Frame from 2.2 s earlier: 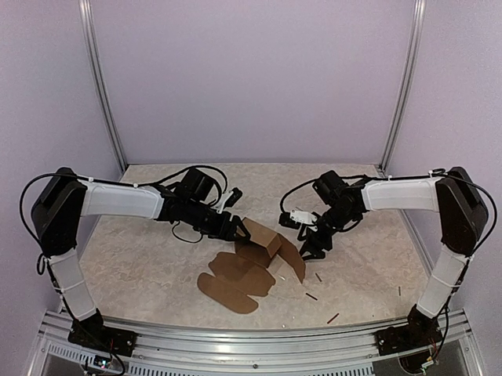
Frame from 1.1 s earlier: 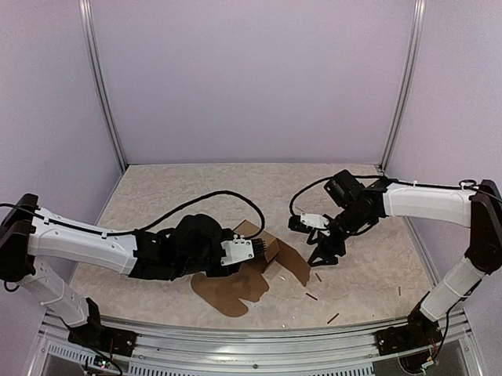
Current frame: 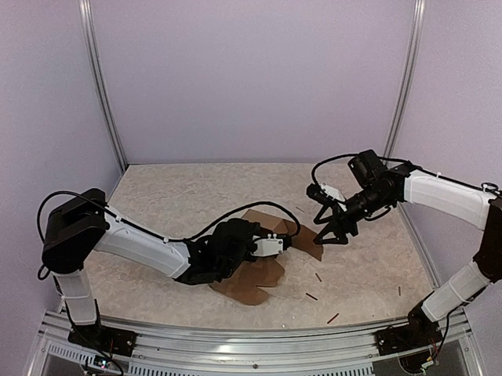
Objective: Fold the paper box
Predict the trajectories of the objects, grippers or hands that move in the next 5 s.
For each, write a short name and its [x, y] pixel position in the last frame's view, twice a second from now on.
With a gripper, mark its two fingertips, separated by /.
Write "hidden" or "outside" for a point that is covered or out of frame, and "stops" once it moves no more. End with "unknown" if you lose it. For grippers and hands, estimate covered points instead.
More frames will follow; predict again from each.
brown cardboard box: [262, 255] [260, 261] [261, 260] [268, 261] [276, 257] [285, 250] [302, 248] [302, 246] [300, 255] [298, 263] [295, 272]
robot's left gripper: [257, 224]/[257, 224] [247, 228]/[247, 228] [253, 218]/[253, 219] [259, 219]/[259, 219] [259, 221]/[260, 221] [262, 228]/[263, 228] [267, 234]/[267, 235] [266, 231]/[266, 231] [260, 226]/[269, 230] [245, 227]/[255, 231] [253, 233]/[265, 237]
robot's right gripper: [316, 241]/[316, 222] [313, 230]/[317, 216] [295, 238]/[296, 225] [286, 235]/[289, 223] [279, 229]/[287, 211] [279, 228]/[290, 211] [285, 225]/[291, 217] [281, 226]/[285, 220] [280, 230]/[281, 227] [283, 244]/[284, 242] [279, 250]/[280, 246]

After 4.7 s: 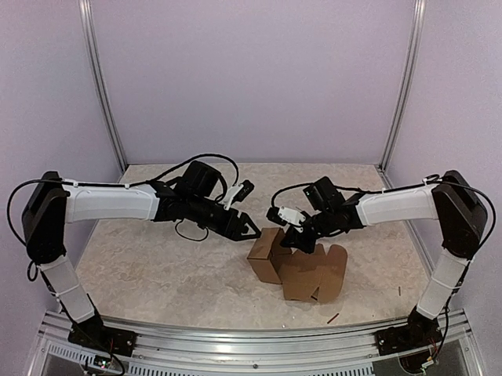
brown cardboard box: [297, 266] [295, 273] [294, 274] [290, 272] [290, 260] [318, 253] [343, 262] [336, 265] stops
robot's left gripper: [247, 230]/[260, 235] [255, 235]/[267, 239] [258, 237]/[270, 241] [260, 235]/[271, 237] [239, 227]/[255, 228] [216, 198]/[232, 202] [215, 201]/[233, 205] [217, 205]/[234, 209] [218, 205]/[235, 209] [218, 207]/[236, 211] [217, 201]/[237, 202]
robot's right gripper: [282, 245]/[282, 242] [278, 249]/[279, 246] [276, 250]/[277, 246] [272, 245]/[273, 241] [267, 238]/[268, 236] [293, 228]/[293, 226] [324, 256]/[323, 254] [317, 266]/[317, 262] stops

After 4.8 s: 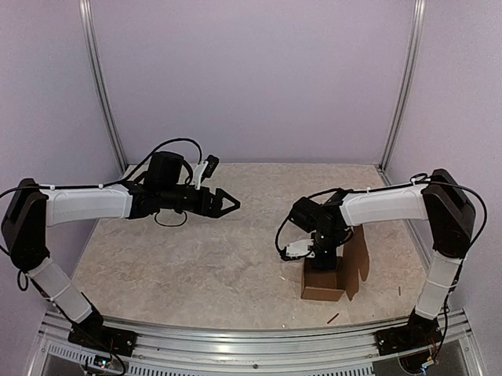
brown cardboard box: [337, 266] [336, 262] [323, 258] [310, 253] [303, 250] [300, 248] [300, 248] [305, 249] [291, 250] [283, 252] [285, 250]
robot's left gripper: [220, 201]/[238, 204] [213, 204]/[235, 202] [238, 226]/[256, 220] [204, 226]/[227, 219] [185, 211]/[210, 206] [172, 181]/[199, 177] [239, 153]/[257, 165] [241, 187]/[259, 200] [241, 203]/[254, 219] [257, 202]/[261, 210] [259, 204]/[262, 210]
robot's right gripper: [319, 268]/[319, 263] [321, 256]/[321, 254] [298, 229]/[299, 227] [285, 250]/[285, 248] [278, 253]/[276, 239] [273, 222]/[270, 185] [304, 196]/[316, 173] [314, 212]/[319, 205] [299, 204]/[299, 204] [282, 213]/[282, 212] [284, 211]/[284, 211]

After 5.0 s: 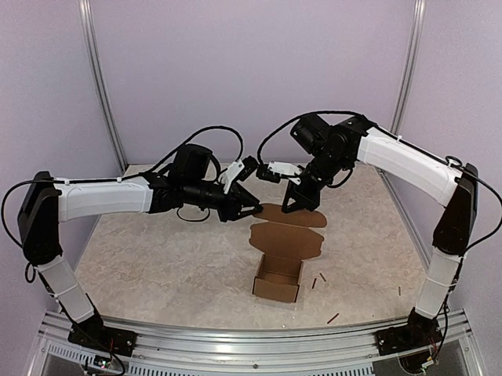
brown cardboard box: [285, 250] [285, 250] [286, 248] [284, 244] [283, 250] [281, 251] [281, 254] [281, 258] [281, 260] [280, 256] [280, 253]
robot's left gripper: [259, 204]/[262, 210] [263, 203]/[267, 211] [266, 205]/[269, 210] [271, 212]/[274, 219] [233, 187]/[238, 195] [252, 212]/[255, 220] [263, 216]/[264, 225] [270, 221]/[270, 227] [274, 226]/[274, 227] [271, 226]/[271, 227] [268, 220]/[268, 220]
robot's right gripper: [284, 211]/[284, 211] [284, 210]/[284, 210] [287, 208]/[287, 208] [285, 204]/[285, 204] [285, 210]/[285, 209] [284, 211]/[284, 211] [283, 212]/[283, 211] [284, 215]/[284, 215] [285, 220]/[285, 219] [316, 200]/[316, 193] [322, 220]/[322, 213]

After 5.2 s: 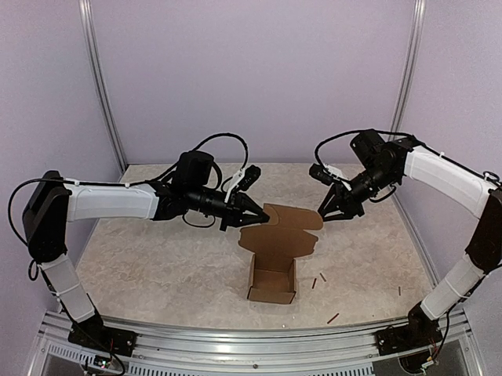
robot's left gripper: [268, 217]/[268, 218] [267, 215]/[267, 216] [268, 215]/[268, 216] [267, 218]/[267, 219] [267, 218]/[267, 219] [267, 216]/[268, 218] [279, 211]/[279, 215] [280, 214]/[280, 215] [275, 219]/[275, 220] [275, 211]/[275, 212] [278, 211]/[278, 212]
robot's right gripper: [320, 219]/[320, 213] [320, 222]/[320, 215] [316, 223]/[317, 215] [324, 218]/[326, 209] [324, 213]/[326, 200] [311, 219]/[311, 219] [311, 220]/[311, 220] [310, 221]/[310, 216] [323, 208]/[324, 202] [311, 220]/[311, 212] [305, 225]/[305, 217]

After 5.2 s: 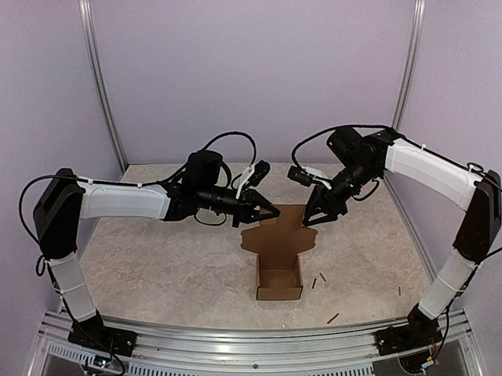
brown cardboard box: [279, 251] [280, 256] [279, 255] [281, 255] [285, 257] [287, 256] [288, 257] [288, 257] stops
robot's left gripper: [279, 213]/[279, 213] [280, 218]/[279, 219] [279, 215]/[279, 221] [279, 219]/[279, 228] [249, 181]/[264, 199] [197, 178]/[225, 196] [202, 174]/[228, 198] [257, 201]/[261, 220] [274, 212]/[274, 225] [283, 216]/[283, 233] [245, 208]/[247, 226]
robot's right gripper: [304, 224]/[304, 216] [298, 225]/[298, 220] [296, 221]/[296, 221] [298, 223]/[297, 222] [301, 225]/[301, 224] [305, 222]/[305, 221] [306, 223]/[306, 222] [306, 224]/[306, 224] stops

